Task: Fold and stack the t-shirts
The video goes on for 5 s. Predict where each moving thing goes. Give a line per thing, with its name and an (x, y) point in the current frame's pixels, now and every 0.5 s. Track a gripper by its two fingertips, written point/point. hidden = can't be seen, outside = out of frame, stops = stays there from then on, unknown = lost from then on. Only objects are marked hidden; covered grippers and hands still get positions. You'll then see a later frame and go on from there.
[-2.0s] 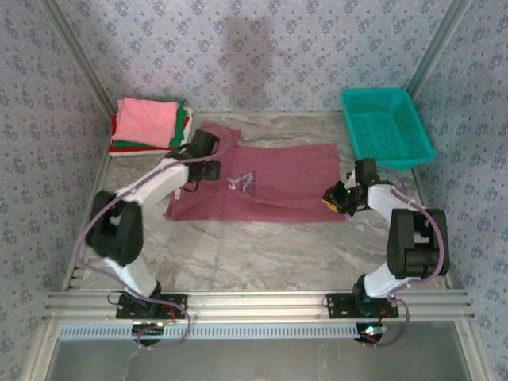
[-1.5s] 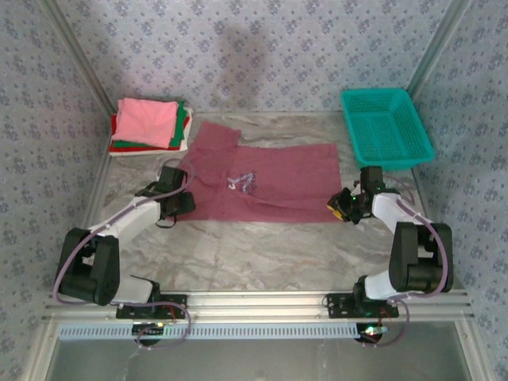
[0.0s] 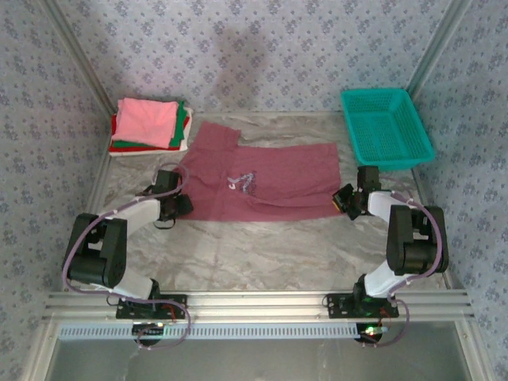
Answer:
maroon t-shirt: (253, 179) (254, 179) (254, 178) (254, 178) (255, 180) (256, 185) (257, 189) (258, 191) (257, 193) (256, 197) (256, 198)
robot's left gripper: (174, 211)/(186, 206) (174, 211)/(187, 206) (174, 211)/(186, 206) (173, 205)/(186, 200) (173, 210)/(186, 204) (167, 225)/(180, 218) (185, 185)/(203, 180) (197, 183)/(215, 180) (194, 183)/(212, 179) (182, 174)/(201, 170) (191, 138)/(209, 136)
robot's right gripper: (335, 202)/(336, 203) (337, 191)/(338, 192) (337, 178)/(338, 179) (325, 171)/(329, 176) (324, 204)/(325, 205) (339, 224)/(339, 224) (330, 184)/(335, 188) (321, 196)/(329, 200) (325, 196)/(333, 200) (322, 190)/(331, 195) (308, 158)/(319, 162)

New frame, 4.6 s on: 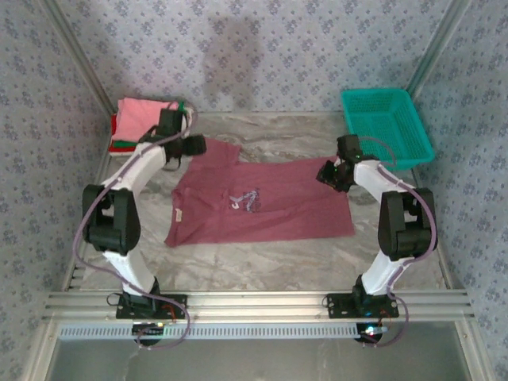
maroon t-shirt: (256, 198) (256, 198) (256, 198) (256, 198) (255, 198) (253, 194) (253, 194) (252, 193) (252, 192) (251, 186) (251, 182)
robot's left gripper: (180, 150)/(200, 147) (194, 137)/(211, 136) (197, 140)/(215, 138) (206, 142)/(209, 142) (202, 138)/(202, 138) (199, 136)/(199, 136) (195, 138)/(195, 138) (190, 137)/(190, 137) (190, 136)/(190, 136) (192, 117)/(192, 117) (188, 142)/(188, 142)
robot's right gripper: (320, 179)/(329, 184) (307, 153)/(318, 157) (305, 152)/(316, 156) (308, 150)/(319, 154) (312, 149)/(324, 153) (321, 149)/(335, 153) (326, 157)/(340, 160) (325, 156)/(339, 161) (325, 154)/(330, 156) (331, 150)/(331, 150) (334, 150)/(335, 150)

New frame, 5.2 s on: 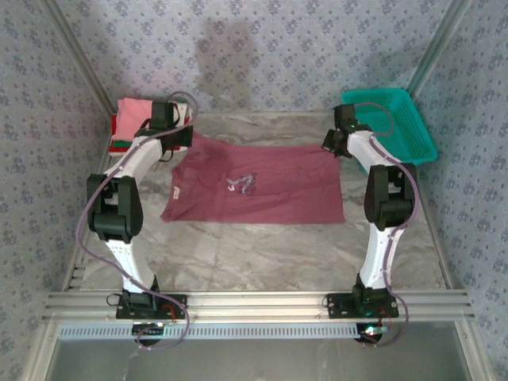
maroon t-shirt: (252, 183) (254, 190) (254, 193) (254, 196) stops
robot's left gripper: (187, 134)/(187, 134) (183, 153)/(183, 153) (179, 154)/(179, 154) (170, 184)/(184, 183) (198, 166)/(213, 168) (209, 175)/(218, 177) (213, 176)/(213, 176) (202, 209)/(209, 209) (196, 187)/(204, 187) (199, 179)/(207, 179) (199, 186)/(206, 186)
robot's right gripper: (335, 147)/(335, 148) (339, 161)/(339, 162) (339, 160)/(340, 160) (340, 183)/(348, 187) (321, 169)/(330, 172) (321, 171)/(329, 174) (322, 171)/(330, 174) (321, 171)/(331, 175) (318, 170)/(328, 174) (326, 181)/(329, 182) (334, 178)/(335, 179)

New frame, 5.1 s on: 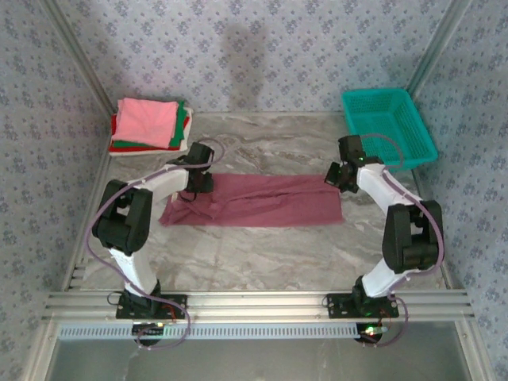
robot's left gripper: (198, 186)/(206, 186) (198, 195)/(205, 195) (203, 188)/(208, 187) (232, 141)/(237, 140) (220, 148)/(227, 147) (221, 163)/(227, 161) (236, 141)/(242, 140) (209, 147)/(221, 146) (208, 209)/(221, 211) (212, 228)/(224, 231) (209, 226)/(222, 229)
robot's right gripper: (336, 182)/(336, 182) (321, 171)/(324, 172) (315, 191)/(317, 192) (289, 239)/(292, 240) (281, 195)/(287, 197) (263, 175)/(266, 175) (280, 174)/(284, 175) (275, 232)/(282, 234) (275, 244)/(283, 246) (278, 254)/(286, 255) (280, 254)/(280, 254)

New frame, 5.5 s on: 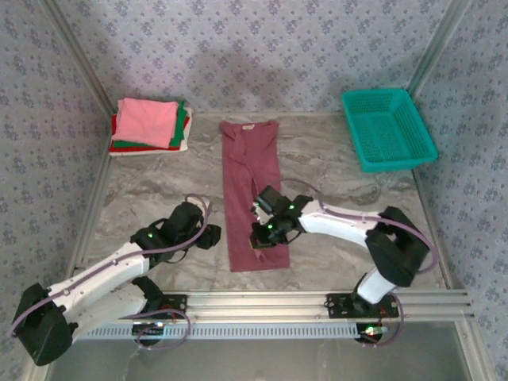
maroon t-shirt: (254, 197) (253, 198) (253, 198) (253, 198) (253, 198) (252, 198) (252, 188) (254, 181) (257, 174) stops
robot's left gripper: (204, 228)/(217, 230) (199, 232)/(213, 235) (202, 228)/(216, 232) (213, 222)/(226, 226) (217, 207)/(227, 209) (229, 155)/(235, 155) (238, 145)/(242, 144) (232, 124)/(243, 120) (203, 111)/(220, 109) (213, 231)/(225, 229) (221, 232)/(232, 230)
robot's right gripper: (254, 247)/(254, 247) (255, 266)/(261, 264) (249, 223)/(256, 223) (261, 196)/(266, 197) (251, 199)/(255, 199) (265, 155)/(265, 155) (268, 151)/(268, 151) (277, 130)/(280, 132) (271, 129)/(281, 133) (281, 232)/(291, 235) (278, 230)/(287, 234)

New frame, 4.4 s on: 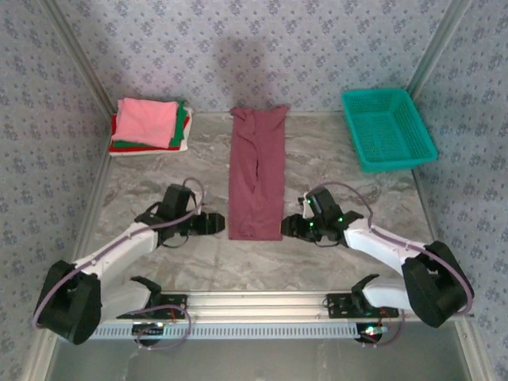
maroon t-shirt: (257, 173) (257, 173) (257, 173) (257, 173) (257, 173) (257, 173) (257, 173) (257, 173) (258, 185) (260, 188) (260, 171)
robot's left gripper: (212, 224)/(224, 222) (219, 233)/(230, 231) (228, 231)/(238, 229) (227, 233)/(236, 231) (231, 233)/(239, 232) (235, 230)/(240, 230) (237, 229)/(238, 229) (236, 228)/(236, 228) (233, 241)/(233, 241) (238, 242)/(238, 242) (236, 187)/(236, 187)
robot's right gripper: (281, 229)/(292, 232) (279, 230)/(288, 234) (277, 229)/(286, 233) (277, 229)/(285, 233) (277, 230)/(285, 234) (277, 232)/(283, 234) (276, 231)/(281, 234) (273, 235)/(273, 235) (278, 243)/(279, 243) (289, 244)/(290, 244) (285, 185)/(285, 186)

